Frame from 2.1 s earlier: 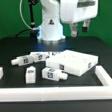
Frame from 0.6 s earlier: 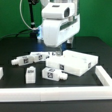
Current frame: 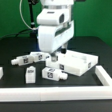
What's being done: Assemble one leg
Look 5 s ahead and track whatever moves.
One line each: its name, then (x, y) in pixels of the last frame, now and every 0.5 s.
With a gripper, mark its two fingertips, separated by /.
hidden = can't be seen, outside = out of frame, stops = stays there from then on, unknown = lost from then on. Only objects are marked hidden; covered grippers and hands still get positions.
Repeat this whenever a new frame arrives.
white table leg: (54, 74) (54, 74) (55, 74) (40, 68) (20, 61) (8, 57) (4, 54) (2, 56) (2, 61) (1, 62) (1, 62)
gripper: (54, 62)/(62, 55) (51, 77)/(58, 68) (52, 76)/(57, 70) (52, 70)/(55, 67) (21, 58)/(25, 55) (8, 58)/(13, 55) (2, 55)/(7, 53) (0, 57)/(6, 54) outside/(4, 60) outside/(5, 59) (1, 55)/(14, 50)

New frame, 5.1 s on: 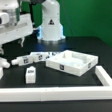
white square tabletop: (72, 62) (72, 62) (72, 62) (72, 62) (72, 62) (72, 62) (70, 60) (70, 57) (75, 59) (77, 66) (78, 73)
gripper: (5, 53)/(18, 48) (15, 56)/(27, 50) (39, 55)/(51, 50) (55, 60)/(67, 55) (55, 67)/(66, 62) (57, 70)/(67, 66) (61, 68)/(62, 68) (51, 52)/(53, 52) (55, 57)/(57, 57) (51, 62)/(53, 62) (52, 72)/(54, 72)

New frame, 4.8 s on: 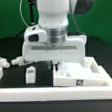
white square tabletop: (78, 72) (78, 75) (79, 78) stops
white table leg: (31, 75) (31, 75) (31, 75) (31, 75) (31, 75) (31, 75) (31, 75) (31, 75) (31, 75) (31, 75) (36, 68)
gripper: (53, 70)/(54, 70) (52, 72)/(54, 72) (53, 79)/(55, 79) (53, 79)/(55, 79) (44, 72)/(60, 72) (29, 67)/(50, 66) (23, 71)/(43, 69) (24, 70)/(44, 68) (24, 72)/(43, 70) (23, 75)/(42, 74) (28, 75)/(37, 74)

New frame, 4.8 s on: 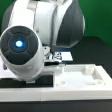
white table leg: (31, 75) (43, 57) (60, 48) (77, 49) (104, 48) (100, 56) (101, 62) (101, 67) (101, 71) (101, 71) (100, 71)
gripper: (25, 75)/(40, 74) (33, 63)/(41, 62) (60, 45)/(70, 44) (64, 51)/(73, 51) (99, 47)/(108, 46) (96, 55)/(105, 54) (96, 62)/(105, 62) (96, 67)/(106, 66) (96, 70)/(105, 69) (95, 71)/(106, 70) (95, 64)/outside

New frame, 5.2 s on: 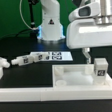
white table leg: (100, 72) (100, 72) (102, 72) (100, 71) (98, 70) (98, 70) (98, 70) (99, 70) (100, 70) (100, 70) (101, 71)
gripper: (94, 63)/outside (92, 67)/outside (96, 67)/(111, 67) (97, 66)/(107, 68) (96, 66)/(103, 68) (96, 65)/(109, 69) (87, 66)/(110, 67) (92, 66)/outside (97, 66)/(108, 66) (95, 66)/(104, 68) (95, 65)/(99, 69)

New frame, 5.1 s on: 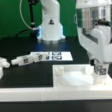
gripper: (94, 65)/(98, 69) (98, 64)/outside (92, 66)/outside (91, 67)/(106, 67) (94, 67)/(104, 68) (96, 66)/(101, 70) (95, 66)/(102, 70) (91, 66)/outside (89, 68)/(111, 69) (96, 68)/(105, 69) (99, 68)/(105, 71)

